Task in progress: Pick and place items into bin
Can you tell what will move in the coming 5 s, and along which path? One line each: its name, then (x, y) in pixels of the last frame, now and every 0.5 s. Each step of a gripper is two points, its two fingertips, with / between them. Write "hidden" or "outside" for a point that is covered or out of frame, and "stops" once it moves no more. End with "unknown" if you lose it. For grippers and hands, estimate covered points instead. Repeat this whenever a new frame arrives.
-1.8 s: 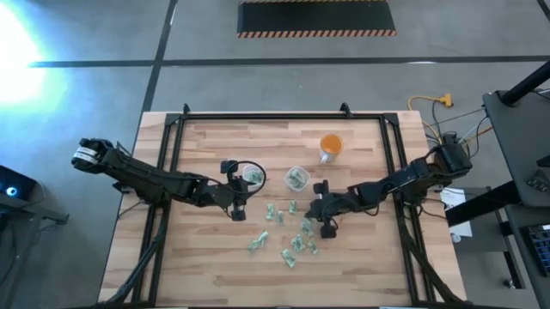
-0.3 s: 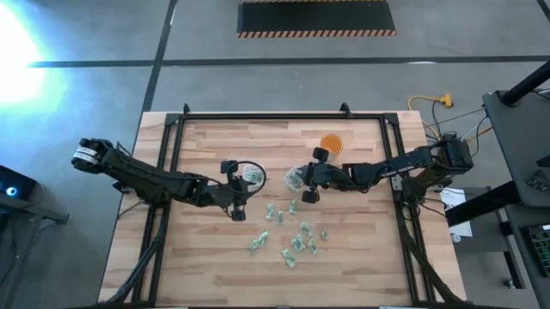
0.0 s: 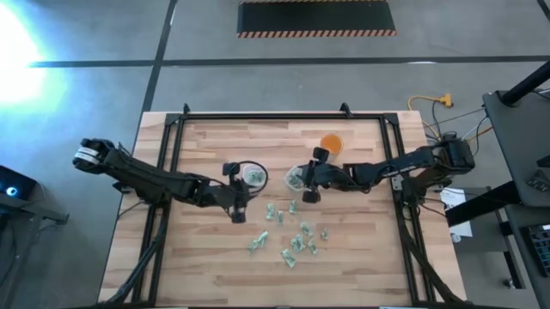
robot's left gripper: (256, 188)/(257, 194) (256, 222)/(255, 227) (248, 242)/(246, 248) (246, 243)/(245, 248) (249, 244)/(247, 249) (248, 244)/(247, 248) (248, 246)/(248, 246) (250, 241)/(250, 241) (250, 245)/(250, 245) (252, 243)/(250, 250) (253, 245)/(250, 252)
robot's right gripper: (297, 175)/(298, 169) (302, 197)/(302, 191) (308, 207)/(308, 203) stops

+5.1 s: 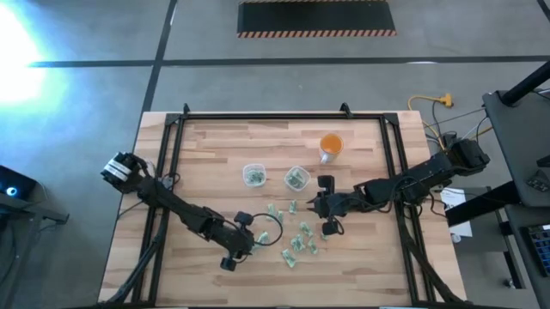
green wrapped candy: (253, 246) (252, 242) (250, 238) (249, 233) (254, 184) (254, 177) stops
robot's left gripper: (253, 246)/(251, 253) (252, 246)/(250, 253) (249, 247)/(249, 247) (252, 231)/(252, 231) (258, 185)/(258, 185) (255, 173)/(255, 173) (255, 173)/(255, 173) (255, 170)/(255, 175) (254, 172)/(254, 178) (251, 181)/(250, 188) (253, 180)/(252, 186)

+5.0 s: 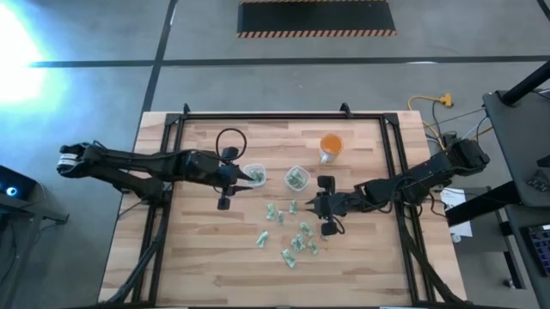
robot's left gripper: (253, 180)/(252, 186) (254, 179)/(253, 185) (254, 179)/(254, 185) (254, 179)/(254, 186) (254, 180)/(253, 186) (254, 180)/(253, 186) (255, 179)/(254, 186) (255, 179)/(254, 185) (246, 194)/(245, 199) (246, 195)/(245, 200) (251, 195)/(251, 200)
robot's right gripper: (306, 208)/(306, 204) (306, 208)/(306, 204) (305, 208)/(305, 204) (302, 208)/(302, 205) (307, 207)/(307, 203) (305, 205)/(305, 201) (301, 202)/(301, 198) (304, 202)/(304, 198) (312, 203)/(312, 199) (318, 209)/(317, 205) (327, 219)/(325, 216)

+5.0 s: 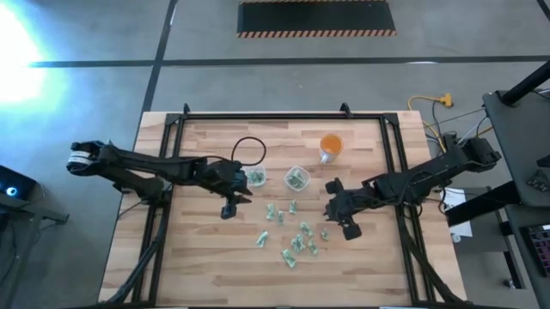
green wrapped candy: (306, 228) (306, 228) (306, 228) (306, 228) (306, 228) (306, 228) (305, 227) (305, 226) (304, 225) (304, 221) (301, 200)
robot's right gripper: (327, 219)/(325, 216) (315, 222)/(314, 218) (308, 225)/(307, 221) (306, 226)/(304, 219) (303, 227)/(302, 220) (302, 227)/(301, 222) (302, 230)/(300, 220) (300, 230)/(299, 221) (299, 227)/(299, 222) (298, 222)/(298, 222) (295, 198)/(295, 198)

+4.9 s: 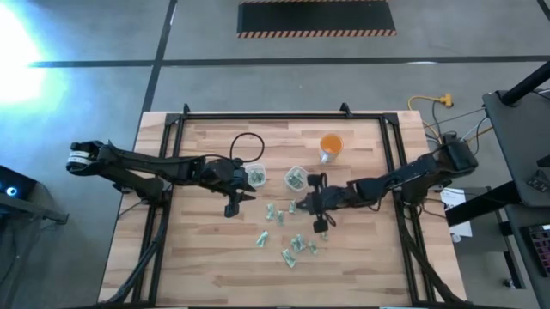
green wrapped candy: (301, 207) (300, 173) (299, 176) (297, 178) stops
robot's left gripper: (255, 191)/(255, 197) (255, 191)/(255, 197) (256, 191)/(256, 197) (256, 191)/(256, 196) (256, 190)/(256, 195) (256, 190)/(256, 195) (256, 190)/(256, 196) (256, 200)/(255, 206) (253, 204)/(253, 210) (253, 199)/(253, 205) (253, 199)/(253, 205)
robot's right gripper: (296, 206)/(296, 206) (296, 172)/(296, 171) (296, 174)/(297, 170) (293, 169)/(294, 163) (287, 164)/(288, 160) (294, 166)/(295, 163) (296, 173)/(296, 170) (310, 188)/(310, 185) (326, 193)/(326, 190) stops

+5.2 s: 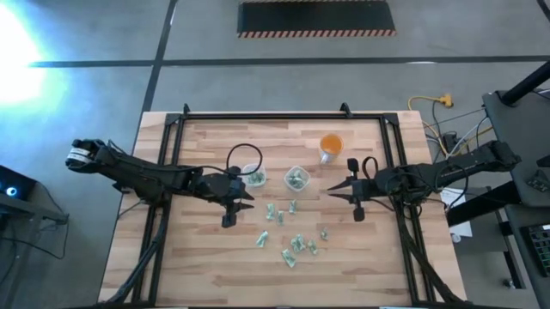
robot's left gripper: (253, 199)/(253, 205) (254, 199)/(254, 205) (259, 198)/(259, 204) (260, 199)/(260, 205) (261, 211)/(261, 217) (255, 218)/(255, 224) (256, 227)/(257, 232) (261, 234)/(262, 239) stops

